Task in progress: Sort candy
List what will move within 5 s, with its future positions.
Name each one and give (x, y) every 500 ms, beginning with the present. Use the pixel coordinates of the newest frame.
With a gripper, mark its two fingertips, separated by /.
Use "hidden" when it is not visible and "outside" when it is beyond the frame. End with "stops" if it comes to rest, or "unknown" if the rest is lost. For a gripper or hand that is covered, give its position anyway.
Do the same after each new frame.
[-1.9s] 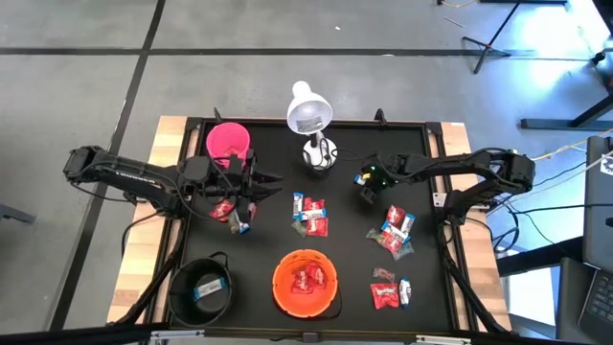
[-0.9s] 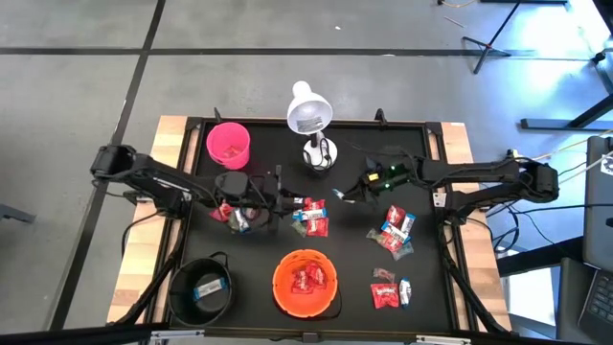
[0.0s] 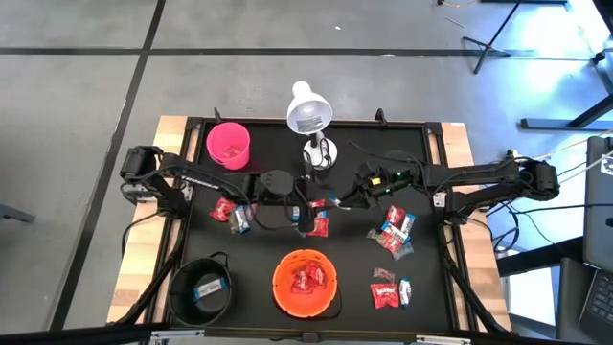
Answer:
blue and white candy bar: (338, 202) (338, 202) (335, 204) (279, 214) (218, 259) (214, 273) (210, 287) (208, 296) stops
left gripper: (334, 188)/(331, 207) (336, 195)/(334, 205) (334, 200)/(333, 204) (278, 209)/(276, 213) (221, 255)/(216, 257) (227, 234)/(220, 240) (232, 212)/(225, 223) (236, 199)/(229, 214) (234, 200)/(230, 217) (229, 203)/(227, 218) (227, 207)/(226, 215)
right gripper: (338, 200)/(340, 204) (338, 200)/(340, 204) (335, 200)/(338, 205) (345, 190)/(349, 199) (345, 188)/(349, 198) (344, 187)/(348, 198) (343, 186)/(348, 198) stops

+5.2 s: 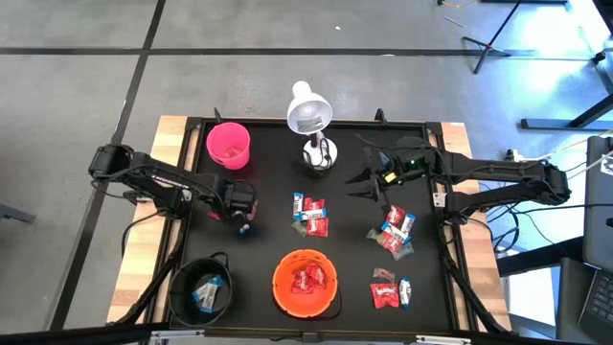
red Skittles packet: (221, 209) (220, 200) (273, 210) (287, 243) (291, 259) (293, 272) (294, 285) stops
left gripper: (226, 209)/(226, 214) (227, 199)/(227, 204) (272, 207)/(271, 212) (287, 238)/(285, 242) (292, 246)/(289, 251) (294, 247)/(290, 254) (296, 249)/(291, 257) (270, 220)/(266, 227) (269, 209)/(269, 218) (276, 205)/(278, 214) (279, 205)/(280, 214)
right gripper: (344, 182)/(348, 195) (342, 184)/(345, 196) (340, 184)/(343, 196) (340, 183)/(342, 196) (340, 183)/(342, 196) (340, 183)/(342, 196) (340, 183)/(342, 196) (341, 184)/(343, 196) (364, 183)/(362, 195) (382, 222)/(382, 235) (384, 261)/(385, 275)

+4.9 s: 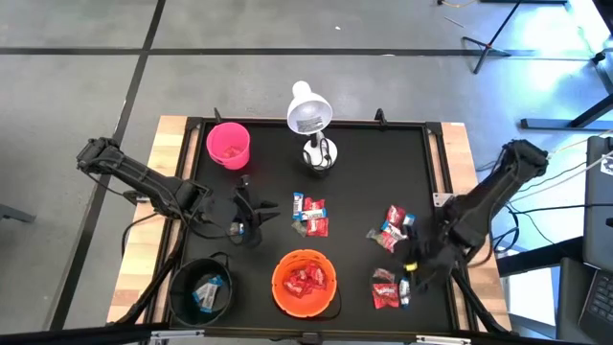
small clear-wrapped red candy: (384, 274) (384, 274) (384, 274) (382, 274) (366, 248) (345, 230) (322, 237) (316, 237) stops
left gripper: (279, 205)/(280, 214) (279, 205)/(280, 214) (280, 205)/(281, 214) (279, 209)/(280, 218) (288, 212)/(289, 221) (303, 223)/(303, 233) (312, 231)/(310, 241) (313, 228)/(310, 245) (316, 223)/(313, 248) (312, 228)/(309, 249) (310, 232)/(307, 248)
right gripper: (385, 260)/(386, 274) (382, 264)/(381, 279) (382, 268)/(380, 280) (383, 272)/(381, 278) (369, 247)/(367, 251) (349, 229)/(347, 233) (325, 235)/(324, 239) (318, 237)/(317, 241) stops

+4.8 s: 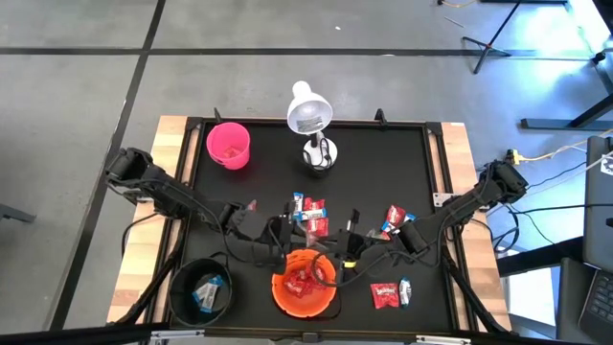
small clear-wrapped red candy: (313, 239) (313, 238) (312, 237) (306, 234) (279, 195) (243, 141) (232, 146) (231, 151) hidden hidden (231, 152)
left gripper: (308, 233)/(305, 249) (313, 232)/(309, 246) (317, 231)/(314, 243) (309, 231)/(307, 236) (279, 193)/(279, 197) (240, 140)/(243, 144) (229, 139)/(237, 145) (228, 138)/(240, 147) (254, 152)/(260, 165) (278, 174)/(279, 190) (289, 195)/(288, 211)
right gripper: (316, 237)/(315, 241) (316, 236)/(315, 240) (315, 236)/(314, 240) (322, 230)/(318, 244) (334, 226)/(327, 247) (340, 226)/(334, 246) (339, 225)/(333, 245) (344, 228)/(338, 249) (375, 257)/(371, 276) (398, 279)/(395, 295) (404, 286)/(402, 300)

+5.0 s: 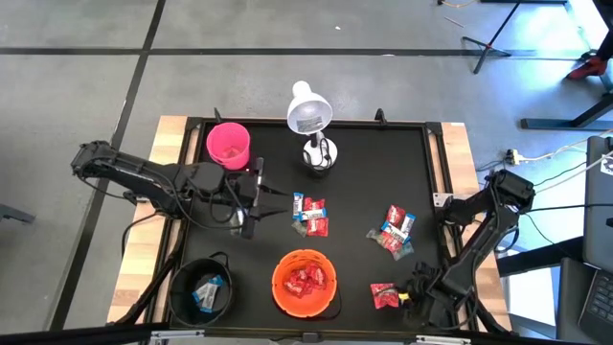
blue and white candy bar: hidden hidden hidden (379, 265) (341, 249) (324, 222) (323, 214) (316, 203) (279, 209) (224, 245) (215, 275)
left gripper: (289, 195)/(288, 211) (291, 196)/(290, 212) (293, 197)/(292, 213) (301, 212)/(298, 228) (315, 228)/(311, 243) (323, 211)/(322, 226) (325, 207)/(324, 220) (318, 202)/(317, 210) (283, 208)/(280, 211) (229, 239)/(225, 242) (218, 271)/(212, 274)
right gripper: (404, 286)/(402, 300) (402, 279)/(400, 290) (401, 272)/(398, 279) (381, 267)/(379, 272) (343, 252)/(343, 257) (325, 226)/(324, 231) (323, 219)/(320, 226) (332, 215)/(327, 230) (348, 214)/(342, 234) (363, 215)/(355, 235) (363, 217)/(356, 237)

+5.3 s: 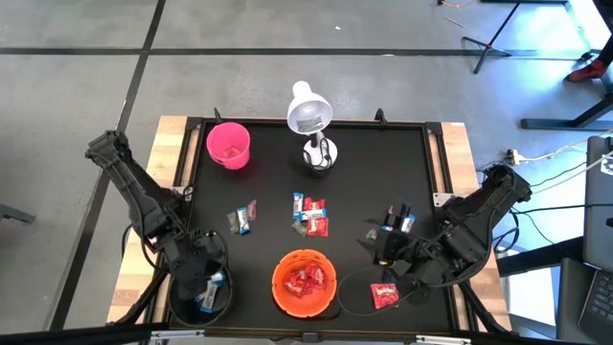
blue and white candy bar: (215, 285) (216, 293) (216, 300) stops
red Skittles packet: (385, 295) (385, 295) (385, 295) (385, 294) (387, 290) (380, 280) (357, 258) (330, 265) (314, 280) (307, 290) (306, 291)
left gripper: (219, 280)/(212, 283) (242, 257)/(237, 266) (265, 237)/(261, 251) (278, 228)/(275, 242) (280, 223)/(277, 236) (285, 221)/(282, 234) (295, 221)/(292, 235) (300, 218)/(297, 234) stops
right gripper: (364, 219)/(356, 240) (377, 252)/(371, 272) (387, 279)/(382, 298) (386, 285)/(383, 299) (388, 286)/(386, 295) (380, 277)/(380, 282) (359, 254)/(359, 259) (334, 260)/(335, 265) (322, 265)/(323, 275) (329, 256)/(329, 272) (361, 236)/(359, 252)

